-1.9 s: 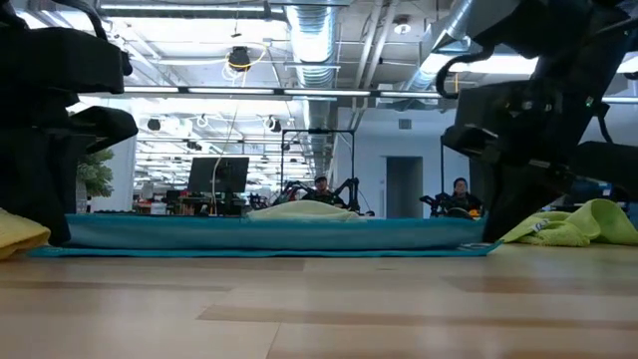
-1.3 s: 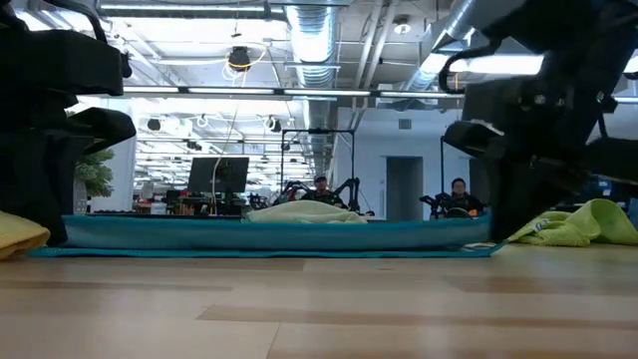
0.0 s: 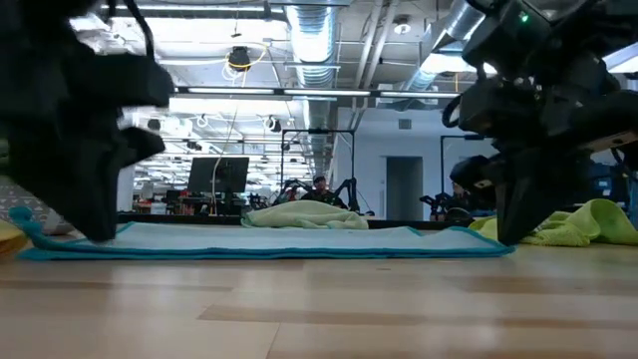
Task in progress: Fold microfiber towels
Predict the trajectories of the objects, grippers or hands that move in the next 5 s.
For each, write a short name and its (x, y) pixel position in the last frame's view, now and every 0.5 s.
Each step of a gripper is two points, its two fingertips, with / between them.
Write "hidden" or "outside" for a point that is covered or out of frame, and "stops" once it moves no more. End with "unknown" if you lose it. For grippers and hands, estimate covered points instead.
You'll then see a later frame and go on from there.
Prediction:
white microfiber towel with teal trim: (267, 241) (267, 241) (278, 243) (286, 243) (313, 243) (344, 243) (373, 243) (381, 248) (403, 260) (424, 271) (394, 297)
robot's left gripper: (109, 242)/(106, 243) (183, 190)/(183, 190) (173, 238)/(173, 238) (202, 218)/(202, 218) (226, 200)/(226, 200) (184, 231)/(184, 231) (247, 161)/(247, 161) (239, 222)/(239, 222) (240, 189)/(240, 189) (295, 300)/(295, 300) (308, 175)/(308, 175)
robot's right gripper: (509, 241)/(503, 241) (423, 189)/(423, 190) (455, 238)/(454, 238) (469, 245)/(468, 245) (438, 193)/(438, 193) (424, 246)/(424, 245) (361, 182)/(361, 182) (260, 243)/(261, 243) (297, 158)/(297, 158) (426, 234)/(426, 234) (386, 234)/(387, 234)

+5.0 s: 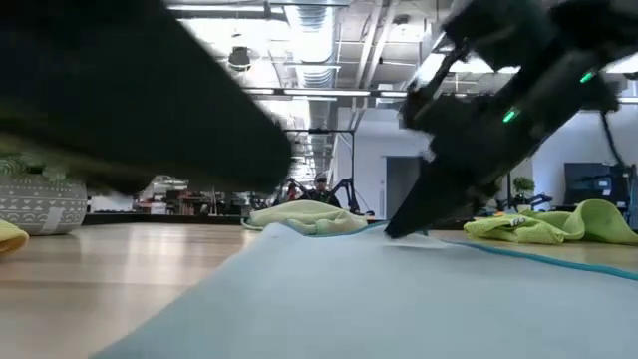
white microfiber towel with teal trim: (394, 297) (391, 297) (320, 277) (322, 276) (345, 269) (369, 262) (387, 256) (385, 257) (388, 259) (407, 266) (434, 255)
robot's left gripper: (308, 175)/(308, 175) (286, 231)/(286, 231) (272, 223)/(272, 223) (291, 195)/(291, 195) (299, 209)/(299, 209) (278, 177)/(278, 177) (303, 167)/(303, 167) (235, 211)/(204, 236) (259, 266)/(222, 318) (234, 303)/(207, 336) (210, 239)/(206, 242)
robot's right gripper: (386, 234)/(387, 234) (395, 221)/(395, 222) (397, 208)/(398, 208) (379, 210)/(380, 211) (385, 208)/(386, 208) (386, 180)/(384, 181) (469, 194)/(407, 197) (633, 304)/(556, 274) (572, 302)/(564, 298) (579, 302)/(570, 298) outside

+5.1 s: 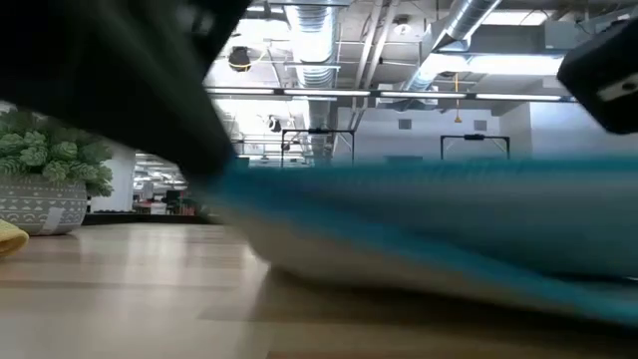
white microfiber towel with teal trim: (446, 239) (421, 264) (409, 279) (409, 279) (401, 275) (424, 186) (445, 194) (445, 239) (427, 238) (422, 242) (404, 241)
robot's left gripper: (216, 176)/(214, 177) (209, 148)/(209, 148) (206, 175)/(205, 176) (218, 171)/(218, 171) (232, 164)/(232, 164) outside (311, 89)/(311, 89) (305, 162)/(305, 162) (302, 175)/(302, 175) (294, 192)/(294, 192) (287, 194)/(287, 194)
robot's right gripper: outside outside outside (440, 247)/outside outside outside outside (502, 188)/(501, 188) (459, 195)/(459, 195) (451, 218)/(451, 218) (439, 213)/(439, 213)

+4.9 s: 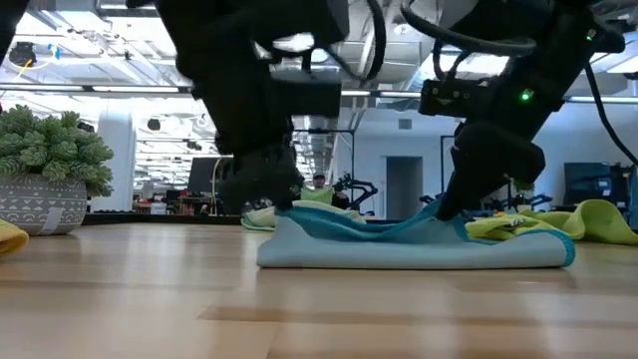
white microfiber towel with teal trim: (404, 242) (404, 237) (409, 235) (415, 235) (414, 240) (409, 240) (403, 239) (402, 236) (401, 237) (400, 240) (393, 241)
robot's left gripper: (285, 205)/(285, 205) (280, 194)/(280, 194) (289, 214)/(289, 217) (302, 167)/(308, 183) (310, 199)/(317, 213) (276, 237)/(281, 252) (297, 192)/(309, 204) (289, 216)/(299, 226) (305, 201)/(313, 207) (304, 207)/(311, 212) (271, 235)/(277, 240)
robot's right gripper: (441, 217)/(441, 216) (439, 197)/(439, 197) (444, 215)/(445, 215) (448, 188)/(448, 187) (445, 215)/(446, 213) (434, 178)/(438, 171) (394, 200)/(395, 197) (377, 226)/(381, 224) (385, 192)/(389, 191) (365, 200)/(375, 197) (407, 229)/(411, 227)

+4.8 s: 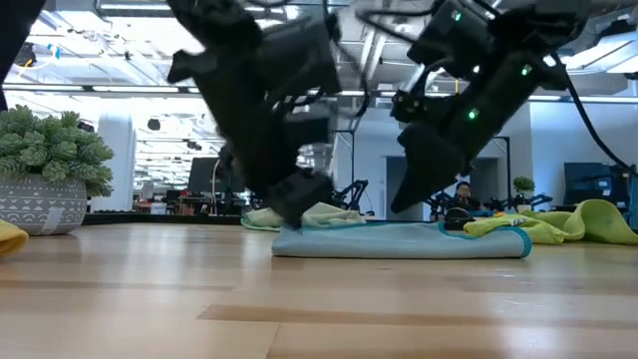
white microfiber towel with teal trim: (399, 241) (385, 241) (376, 241) (370, 244) (371, 246) (397, 247) (415, 247) (425, 246) (436, 247) (441, 249) (444, 250)
robot's left gripper: (289, 220)/(295, 225) (268, 220)/(273, 226) (268, 209)/(272, 215) (287, 217)/(292, 222) (302, 214)/(307, 218) (301, 195)/(306, 200) (284, 228)/(287, 234) (283, 199)/(287, 206) (356, 262)/(355, 266) (329, 208)/(324, 208) (315, 196)/(323, 201)
robot's right gripper: (394, 210)/(400, 208) (408, 222)/(410, 221) (389, 213)/(390, 213) (414, 235)/(415, 236) (439, 227)/(439, 227) (475, 219)/(475, 220) (448, 230)/(448, 230) (463, 196)/(463, 197) (473, 242)/(473, 242) (480, 212)/(480, 212) (424, 200)/(429, 203)

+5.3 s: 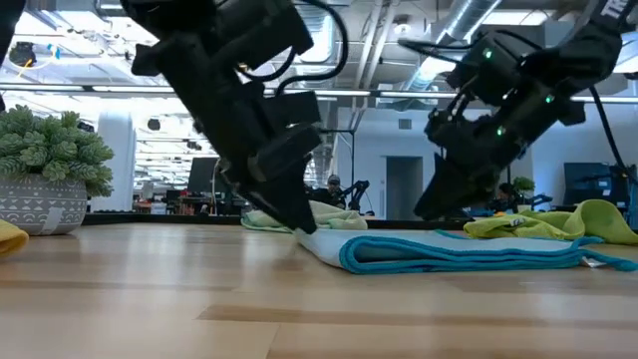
white microfiber towel with teal trim: (444, 250) (444, 250) (444, 249) (442, 247) (426, 241) (403, 227) (418, 234) stops
robot's left gripper: (296, 227)/(311, 232) (295, 218)/(309, 210) (291, 228)/(301, 220) (310, 235)/(317, 231) (316, 209)/(316, 209) (313, 192)/(317, 190) (320, 196)/(334, 191) (355, 212)/(365, 199) (365, 223)/(366, 220) (365, 186)/(366, 186) (366, 183)/(366, 183)
robot's right gripper: (415, 214)/(423, 219) (413, 238)/(419, 242) (416, 242)/(420, 244) (420, 245)/(423, 246) (428, 224)/(428, 224) (426, 189)/(426, 189) (436, 180)/(435, 180) (440, 171)/(439, 171) (442, 176)/(440, 176) (450, 199)/(449, 198) (439, 167)/(442, 173)

